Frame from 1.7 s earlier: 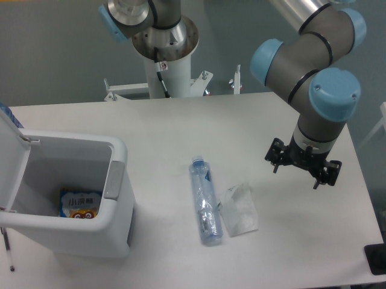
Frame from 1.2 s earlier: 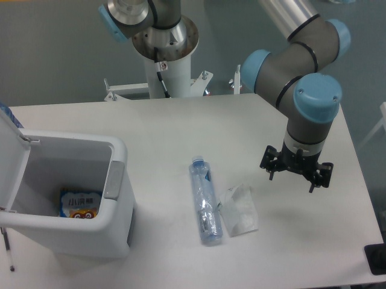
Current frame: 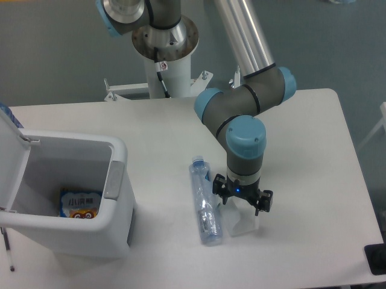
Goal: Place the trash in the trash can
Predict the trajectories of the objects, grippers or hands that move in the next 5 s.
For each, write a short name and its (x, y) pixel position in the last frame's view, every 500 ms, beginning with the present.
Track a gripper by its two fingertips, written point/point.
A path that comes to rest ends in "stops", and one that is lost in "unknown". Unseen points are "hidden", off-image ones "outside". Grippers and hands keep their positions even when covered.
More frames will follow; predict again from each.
clear plastic wrapper: (239, 210) (243, 214) (248, 219) (253, 226) (259, 233) (253, 234) (234, 228) (191, 210) (145, 191) (105, 179) (92, 200)
gripper: (256, 212)/(227, 201) (251, 212)/(230, 205) (244, 214)/(238, 213) (245, 216)/(242, 215) (253, 222)/(250, 221) (244, 220)/(241, 220) (226, 213)/(222, 212) (167, 191)/(162, 190) (129, 172)/(124, 170) (97, 155)/(88, 152) (108, 158)/(59, 138)

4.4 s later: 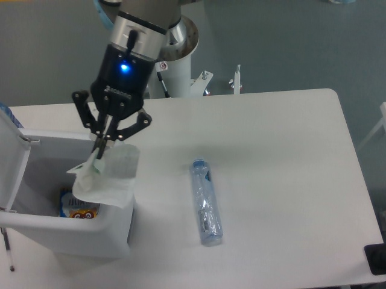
clear plastic wrapper: (107, 176) (93, 200) (88, 194) stops
gripper: (100, 156)/(93, 153) (108, 158)/(59, 138) (144, 168)/(93, 151) (226, 200)/(177, 198) (243, 219)/(198, 215) (249, 220)/(209, 219) (237, 230)/(200, 227) (230, 235)/(195, 231) (228, 235)/(194, 232) (225, 235)/(195, 233) (218, 236)/(195, 235)

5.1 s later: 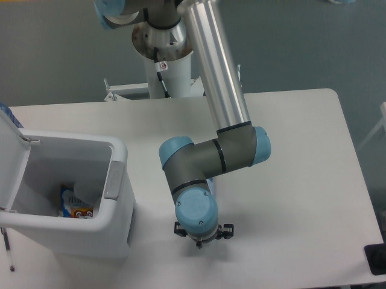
clear blue plastic bottle: (204, 204) (201, 204) (202, 208) (207, 214) (210, 220) (200, 218) (174, 197) (125, 194) (71, 199) (62, 207) (48, 209)
gripper: (218, 236)/(195, 235) (214, 236)/(194, 235) (217, 241)/(197, 240) (224, 245)/(202, 244) (236, 253)/(209, 249) (222, 239)/(193, 229) (194, 215)/(162, 200) (151, 212)/(118, 194) (77, 222)/(46, 205) (69, 233)/(37, 215) (88, 222)/(36, 193)

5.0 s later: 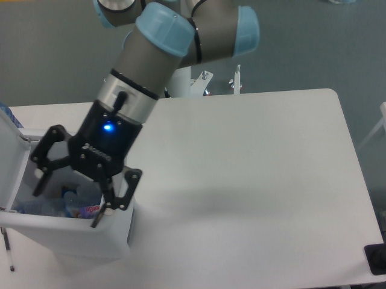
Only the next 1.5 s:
gripper: (88, 222)/(36, 193) (199, 221)/(145, 201) (262, 227)/(211, 217) (281, 207)/(238, 198)

